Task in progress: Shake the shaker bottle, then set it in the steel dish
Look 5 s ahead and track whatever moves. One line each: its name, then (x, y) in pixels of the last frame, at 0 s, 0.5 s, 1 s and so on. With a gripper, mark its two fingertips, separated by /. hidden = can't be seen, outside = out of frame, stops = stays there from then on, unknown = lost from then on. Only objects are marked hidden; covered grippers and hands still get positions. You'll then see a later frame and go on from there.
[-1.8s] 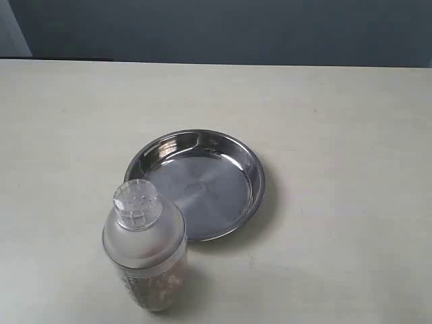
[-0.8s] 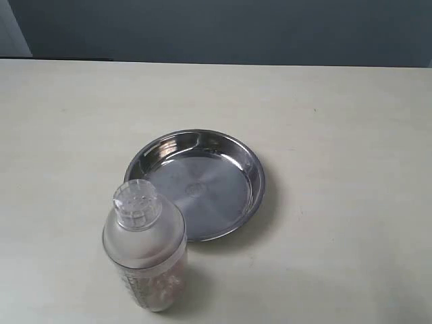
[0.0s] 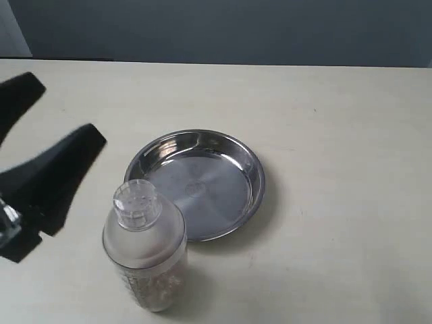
clear plastic shaker bottle: (146, 246) (146, 246) (146, 246) (146, 246) (151, 241) (156, 235) (158, 222) (159, 219) (144, 138) (138, 62) (162, 53)
robot's left gripper: (35, 75)/(89, 125) (132, 139)/(162, 222) (148, 178)/(179, 249) (152, 200)/(184, 262) (158, 214)/(187, 270) (167, 220)/(195, 272) (168, 220)/(196, 267) (171, 222)/(196, 264) (157, 135)/(189, 176) (154, 139)/(194, 164) (168, 142)/(206, 167)

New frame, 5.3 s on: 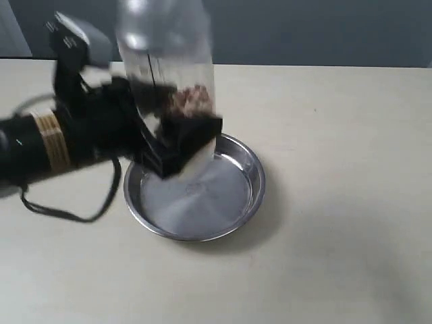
clear plastic shaker bottle: (170, 73) (191, 125) (192, 99) (175, 92) (186, 114) (194, 132) (194, 122) (182, 68) (193, 69) (190, 63) (187, 57)
robot's left gripper: (183, 103)/(223, 129) (182, 134)/(221, 159) (150, 61)/(199, 76) (164, 113)/(211, 128) (180, 116)/(228, 136) (189, 90)/(238, 119) (184, 80)/(235, 108) (179, 81)/(229, 110) (192, 95)/(240, 124) (200, 94)/(248, 125) (185, 93)/(233, 124)

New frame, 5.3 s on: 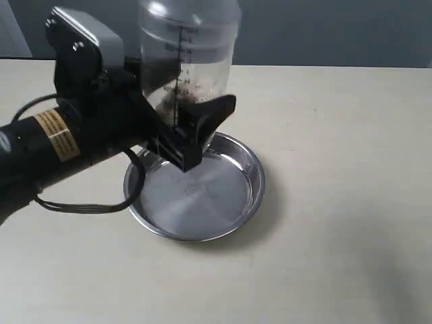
clear plastic shaker bottle: (186, 54) (192, 74) (178, 94) (169, 113) (198, 125) (198, 123) (191, 115) (157, 81) (164, 99) (181, 113) (196, 119)
robot's left gripper: (183, 63)/(235, 97) (154, 47)/(209, 73) (174, 123)/(217, 154) (168, 128)/(213, 153) (170, 130)/(215, 157) (177, 132)/(221, 162) (169, 123)/(216, 153) (169, 95)/(219, 127) (151, 118)/(200, 139) (173, 119)/(219, 148) (185, 141)/(228, 166)

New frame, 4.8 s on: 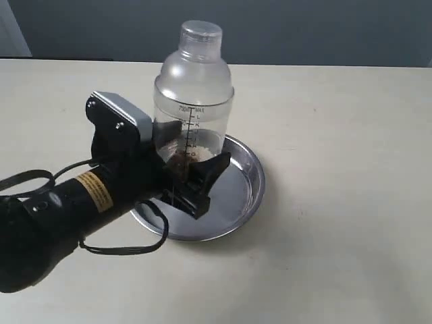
clear plastic shaker bottle: (192, 115) (203, 124) (203, 126) (204, 128) (204, 129) (201, 132) (197, 136) (196, 142) (199, 145) (199, 147) (198, 149)
robot's left gripper: (183, 121)/(229, 150) (192, 130)/(235, 146) (194, 136)/(234, 151) (194, 137)/(234, 152) (194, 137)/(234, 152) (195, 136)/(234, 151) (188, 141)/(227, 157) (192, 143)/(230, 163) (194, 145)/(231, 167) (193, 145)/(230, 169) (192, 139)/(237, 168)

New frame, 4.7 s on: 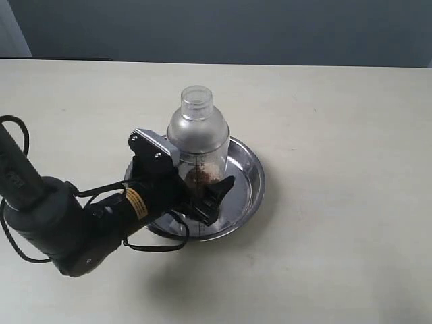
robot's left gripper: (191, 146)/(232, 172) (189, 137)/(235, 167) (179, 99)/(228, 133) (134, 13)/(193, 52) outside outside outside outside outside outside outside

